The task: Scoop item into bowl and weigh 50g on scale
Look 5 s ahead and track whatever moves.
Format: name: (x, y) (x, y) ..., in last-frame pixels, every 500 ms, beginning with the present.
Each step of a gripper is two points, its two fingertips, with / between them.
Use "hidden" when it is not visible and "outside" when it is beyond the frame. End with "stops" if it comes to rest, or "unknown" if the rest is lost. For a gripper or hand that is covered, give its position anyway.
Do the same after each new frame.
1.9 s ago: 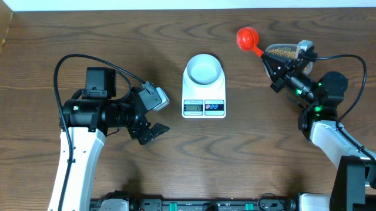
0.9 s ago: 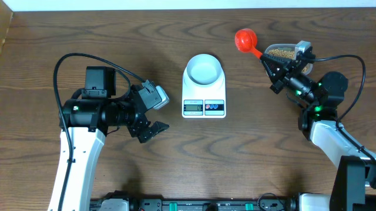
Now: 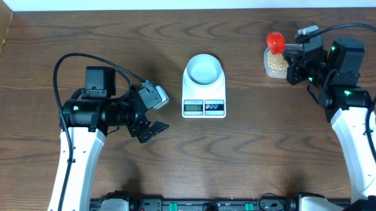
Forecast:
red measuring scoop: (278, 46) (298, 59) (304, 58) (303, 58) (299, 58) (295, 59) (293, 60) stops
robot's right gripper: (286, 54)/(286, 54) (300, 67)/(300, 67) (310, 66)/(310, 66) (304, 64)/(304, 64) (301, 65)/(301, 65) (293, 67)/(293, 67) (290, 67)/(290, 67) (295, 67)/(295, 67) (296, 67)/(296, 67) (296, 67)/(296, 67) (293, 68)/(293, 68)

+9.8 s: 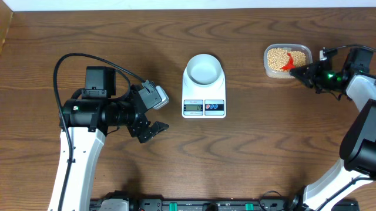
red measuring scoop: (287, 62) (284, 63) (286, 64) (294, 64) (295, 64) (296, 64) (293, 63) (287, 62) (281, 62) stops
robot's right gripper: (292, 71)/(292, 71) (291, 73)/(291, 73) (295, 74)/(295, 74) (304, 76)/(304, 76) (306, 75)/(306, 75) (306, 74)/(306, 74) (306, 74)/(306, 74) (297, 72)/(297, 72) (292, 71)/(292, 71) (291, 68)/(291, 68) (291, 68)/(291, 68)

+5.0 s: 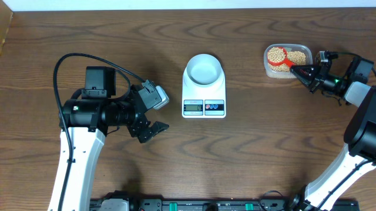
red measuring scoop: (281, 59) (281, 58) (282, 54) (280, 53) (272, 51) (264, 50) (244, 51) (228, 56) (222, 55) stops
robot's right gripper: (291, 68)/(291, 68) (292, 66)/(292, 66) (293, 63)/(293, 63) (293, 63)/(293, 63) (288, 63)/(288, 63) (274, 58)/(274, 58) (257, 58)/(257, 58) (241, 62)/(241, 62) (236, 62)/(236, 62) stops

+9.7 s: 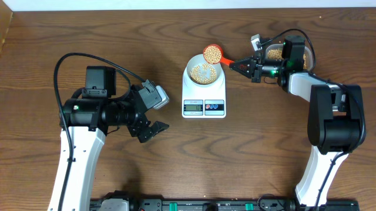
red measuring scoop: (218, 56) (218, 56) (223, 49) (229, 43) (228, 47) (223, 51) (220, 54) (221, 54) (219, 55) (216, 57) (213, 58)
robot's right gripper: (230, 65)/(230, 65) (230, 64)/(230, 64) (234, 57)/(234, 57) (246, 51)/(246, 51) (241, 53)/(241, 53) (236, 61)/(236, 61) (235, 63)/(235, 63) (234, 62)/(234, 62) (228, 65)/(228, 65) stops

